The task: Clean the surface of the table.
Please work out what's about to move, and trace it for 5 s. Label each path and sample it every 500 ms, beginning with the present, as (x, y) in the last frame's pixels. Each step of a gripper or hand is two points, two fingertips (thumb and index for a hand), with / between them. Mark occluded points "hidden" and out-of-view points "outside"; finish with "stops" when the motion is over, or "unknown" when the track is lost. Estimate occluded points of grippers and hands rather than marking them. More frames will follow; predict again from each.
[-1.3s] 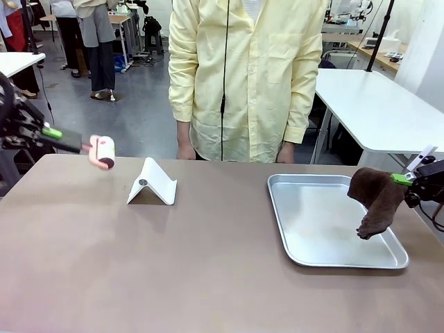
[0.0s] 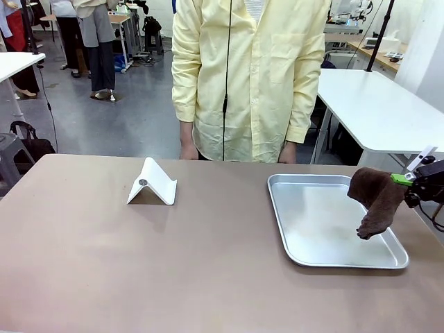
pink lint roller with black handle: hidden hidden hidden hidden (37, 152) (105, 146) (152, 145) (158, 154) (159, 158) (158, 165) (159, 171)
brown folded towel: (375, 200) (375, 200) (363, 197) (334, 190) (297, 186) (262, 194) (240, 201) (243, 203) (243, 204) (243, 206) (243, 208)
robot's left gripper: outside outside outside outside outside (104, 130)/(100, 138) (143, 137)/(138, 143) (148, 146)/(143, 151) (148, 145)/(143, 150) (147, 149)/(141, 154) (149, 151)/(143, 155)
robot's right gripper: (391, 182)/(392, 180) (391, 182)/(392, 180) (391, 182)/(392, 180) (381, 179)/(383, 177) (304, 169)/(305, 167) (248, 181)/(248, 180) (242, 184)/(241, 183) (248, 188)/(248, 186) (247, 186)/(247, 184) (248, 192)/(247, 191) (249, 192)/(248, 191)

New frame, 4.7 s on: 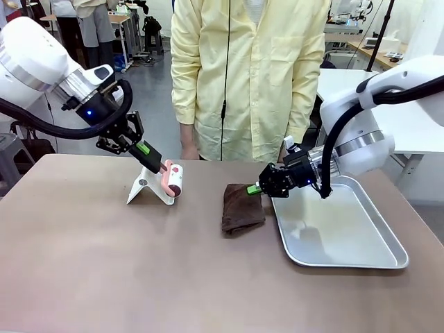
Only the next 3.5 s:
hand on the right: (279, 166)/(282, 174) (278, 166)/(281, 174) (277, 166)/(281, 174) (276, 166)/(280, 174) (275, 166)/(278, 173) (272, 165)/(276, 173) stops
robot's left gripper: (148, 153)/(143, 157) (149, 154)/(144, 158) (152, 158)/(146, 161) (160, 152)/(133, 165) (154, 148)/(130, 160) (143, 133)/(118, 149) (124, 111)/(106, 137) (59, 95)/(59, 134)
robot's right gripper: (249, 194)/(249, 193) (248, 192)/(247, 191) (247, 193)/(246, 192) (255, 201)/(246, 180) (254, 202)/(246, 183) (267, 196)/(258, 176) (285, 188)/(283, 163) (311, 174)/(324, 145)

